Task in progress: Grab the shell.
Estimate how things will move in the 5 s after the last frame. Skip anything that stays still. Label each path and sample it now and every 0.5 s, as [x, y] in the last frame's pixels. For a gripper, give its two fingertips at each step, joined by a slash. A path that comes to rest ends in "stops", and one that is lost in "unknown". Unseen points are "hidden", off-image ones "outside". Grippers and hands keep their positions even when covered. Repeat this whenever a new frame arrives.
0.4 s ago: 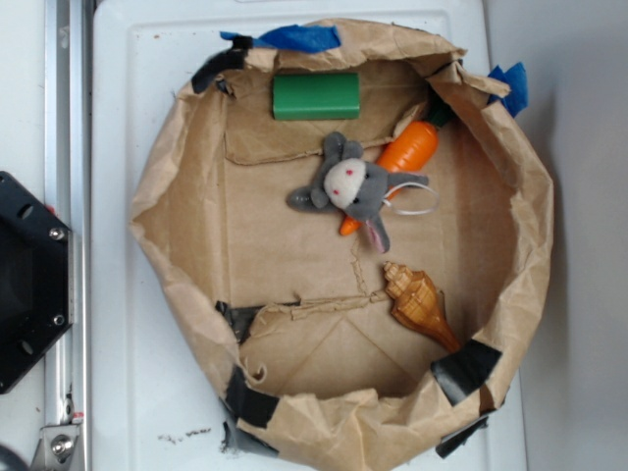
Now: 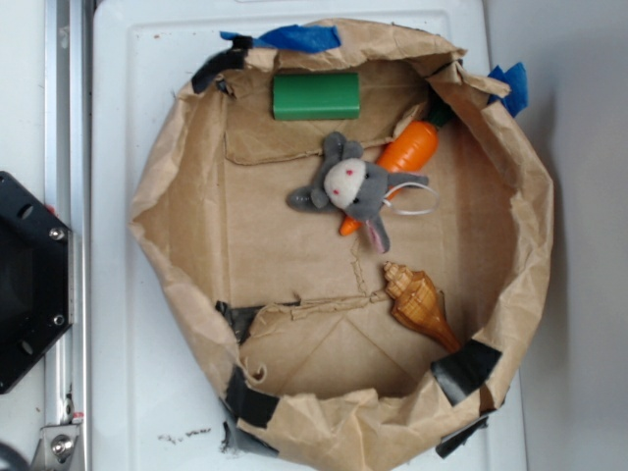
robot's right gripper: outside [143, 211]/[143, 363] [250, 216]/[212, 346] [330, 200]/[299, 317] [360, 205]/[327, 305] [356, 204]/[321, 302] [360, 204]/[328, 297] [397, 222]/[364, 306] [403, 233]/[368, 314] [406, 246]/[370, 326] [427, 253]/[389, 331]

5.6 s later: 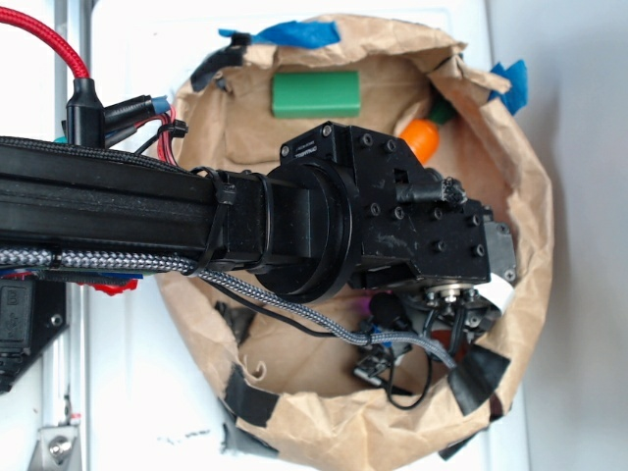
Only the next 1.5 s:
brown conch shell: hidden hidden [379, 282] [363, 224]
robot's right gripper: [430, 258]/[395, 327] [427, 261]/[397, 323] [380, 237]/[359, 310] [338, 177]/[348, 259]

